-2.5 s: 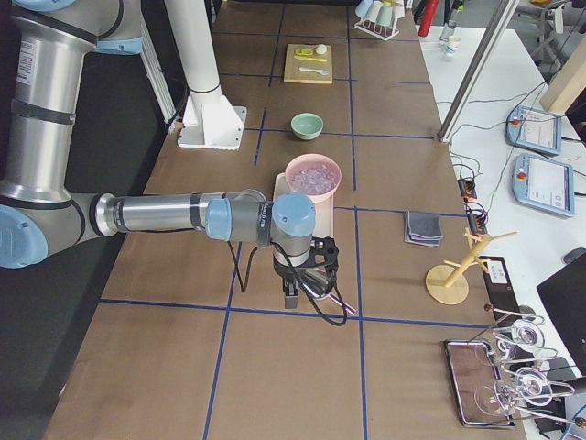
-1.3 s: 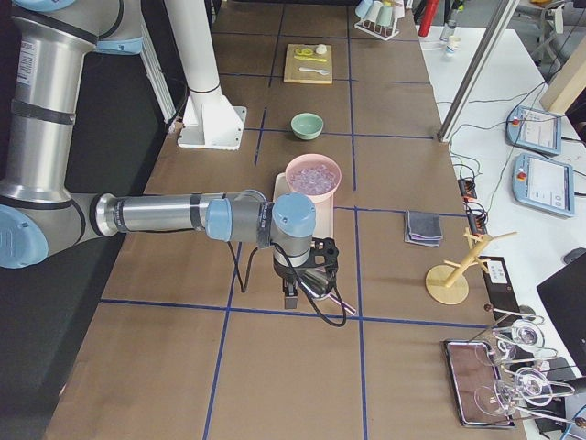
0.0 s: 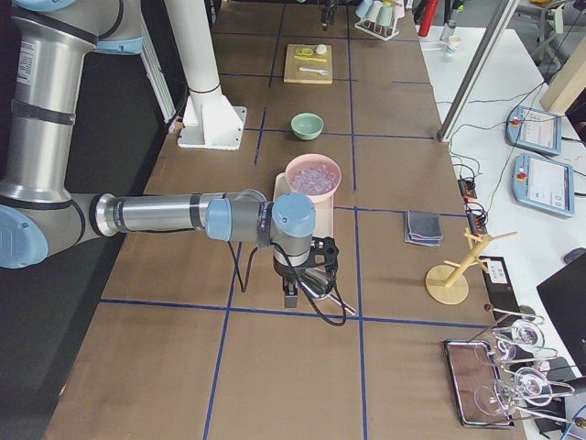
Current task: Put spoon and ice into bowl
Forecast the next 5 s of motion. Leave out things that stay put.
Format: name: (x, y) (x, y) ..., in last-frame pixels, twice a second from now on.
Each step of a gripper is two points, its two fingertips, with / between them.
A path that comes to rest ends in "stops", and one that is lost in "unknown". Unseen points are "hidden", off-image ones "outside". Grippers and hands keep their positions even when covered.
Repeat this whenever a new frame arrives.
white spoon: (314, 71) (314, 71) (314, 71) (314, 71) (314, 71) (315, 73) (316, 77) (318, 82) (309, 93) (300, 104) (302, 114)
robot's left gripper: (332, 22)/(326, 28) (322, 45)/(316, 53) (314, 60)/(308, 68) (315, 65)/(310, 73) (314, 68)/(310, 73) (312, 70)/(311, 71) (317, 71)/(316, 72) (315, 83)/(313, 84) (308, 96)/(305, 97) (299, 106)/(297, 107) (303, 113)/(299, 115)

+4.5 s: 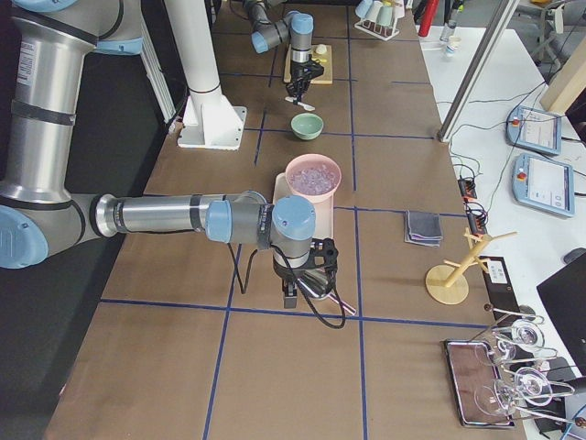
white spoon: (300, 104) (302, 114) (303, 124) (302, 122) (301, 121) (301, 121) (301, 121) hidden hidden hidden hidden
robot's left gripper: (299, 105)/(297, 107) (302, 113)/(299, 115) (311, 105)/(298, 113) (322, 82)/(310, 90) (333, 38)/(325, 48) (330, 11)/(326, 22) outside/(326, 0) stops
robot's right gripper: (287, 270)/(288, 302) (286, 272)/(287, 304) (286, 272)/(288, 304) (289, 267)/(291, 298) (291, 259)/(293, 290) (293, 253)/(296, 284) (305, 232)/(312, 261) (317, 183)/(322, 208) (317, 156)/(318, 176) (314, 159)/(315, 178) (312, 167)/(314, 184)

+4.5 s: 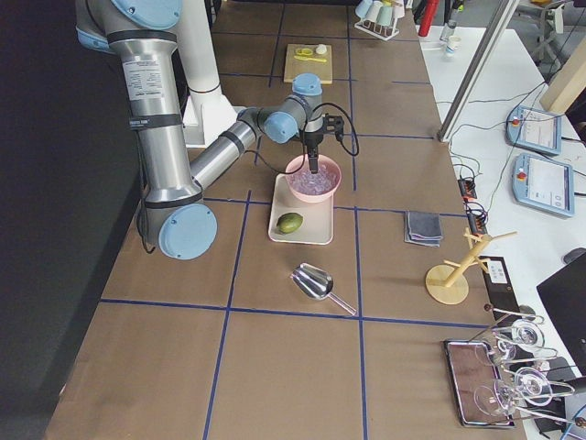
clear ice cube: (313, 181) (313, 181) (313, 181) (315, 172) (318, 155) (318, 133) (313, 130) (309, 129) stops
robot's right gripper: (314, 159)/(315, 178) (313, 167)/(314, 184) (312, 174)/(313, 184) (313, 173)/(313, 179) (318, 152)/(318, 157) (320, 129)/(318, 133) (314, 125)/(312, 129) (311, 127)/(309, 131) (311, 128)/(308, 132) (314, 117)/(306, 130) (320, 109)/(314, 123)

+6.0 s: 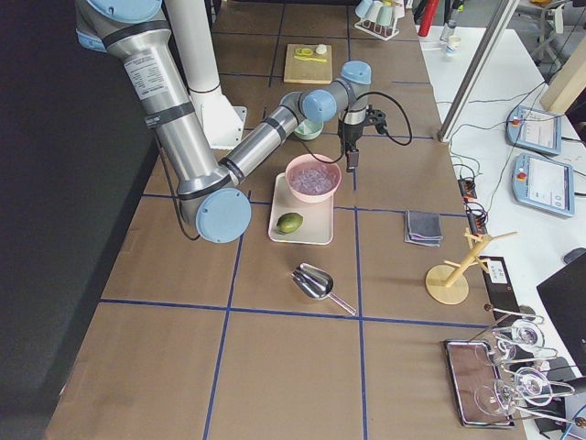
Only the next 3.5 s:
robot's right gripper: (343, 152)/(349, 170) (335, 201)/(345, 223) (311, 247)/(319, 275) (291, 264)/(295, 295) stops

